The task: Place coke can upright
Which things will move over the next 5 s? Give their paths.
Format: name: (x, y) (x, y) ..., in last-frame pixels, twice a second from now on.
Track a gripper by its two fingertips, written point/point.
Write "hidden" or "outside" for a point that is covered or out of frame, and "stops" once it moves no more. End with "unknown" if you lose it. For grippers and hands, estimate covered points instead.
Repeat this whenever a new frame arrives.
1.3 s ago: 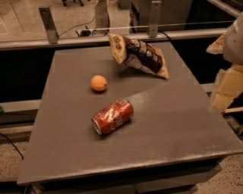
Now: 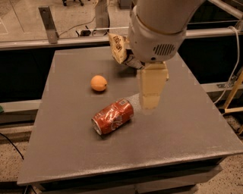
red coke can: (113, 117) (113, 117) (113, 117) (113, 117) (112, 116) (112, 116) (112, 115) (121, 115) (134, 110) (145, 104) (155, 89)
robot gripper: (148, 112)/(128, 49) (145, 114)/(126, 53) (136, 124)/(113, 67) (123, 137)/(94, 87) (116, 139)/(90, 97) (112, 135)/(93, 102) (107, 131)/(96, 107) (116, 130)/(105, 105) (129, 125)/(119, 99) (141, 120)/(133, 92) (152, 103)/(145, 75)

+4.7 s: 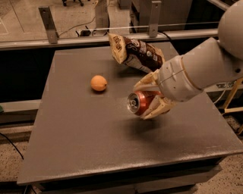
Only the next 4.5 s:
red coke can: (147, 102) (160, 82) (163, 75) (161, 75) (159, 77) (159, 81) (158, 85) (160, 87) (162, 89) (163, 89)
robot gripper: (142, 118)/(134, 90) (157, 95)/(151, 67) (160, 86)/(157, 58) (158, 84)/(158, 57) (157, 85)/(158, 59) (157, 87)/(158, 63) (156, 90)/(158, 67) (160, 96)/(160, 68) (164, 102)/(162, 68) (177, 110)/(173, 65)

